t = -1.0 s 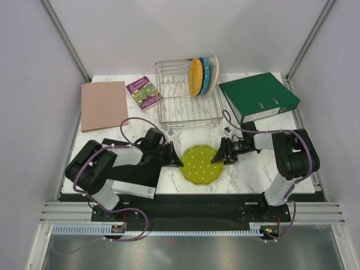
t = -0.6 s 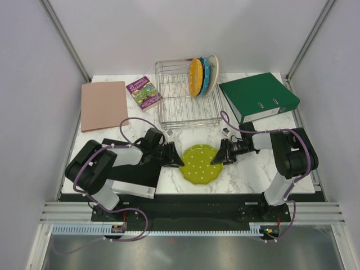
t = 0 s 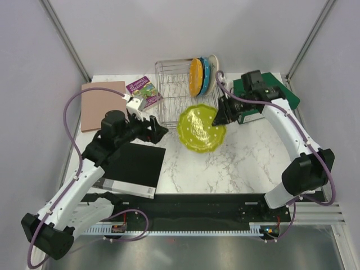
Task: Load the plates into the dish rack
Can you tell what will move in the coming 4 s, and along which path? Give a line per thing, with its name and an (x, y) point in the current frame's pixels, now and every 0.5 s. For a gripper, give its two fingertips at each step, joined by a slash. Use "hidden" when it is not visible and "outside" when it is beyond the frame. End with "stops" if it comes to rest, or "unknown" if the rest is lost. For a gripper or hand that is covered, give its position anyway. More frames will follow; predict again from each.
green polka-dot plate: (201, 128) (182, 69) (189, 71) (188, 67) (188, 66) (191, 69) (190, 78) stops
robot's left gripper: (153, 123)/(167, 129) (133, 123)/(148, 124) (131, 126)/(146, 126) (133, 128)/(147, 128) (134, 128)/(148, 128) (134, 128)/(148, 128) (134, 129)/(148, 129) (134, 126)/(149, 126) (126, 102)/(144, 106)
robot's right gripper: (213, 124)/(215, 122) (192, 70)/(196, 68) (195, 71)/(199, 70) (192, 69)/(196, 69) (193, 66)/(196, 66) (194, 68)/(198, 68) (190, 79)/(194, 78) (181, 71)/(200, 66) (212, 88)/(232, 81)

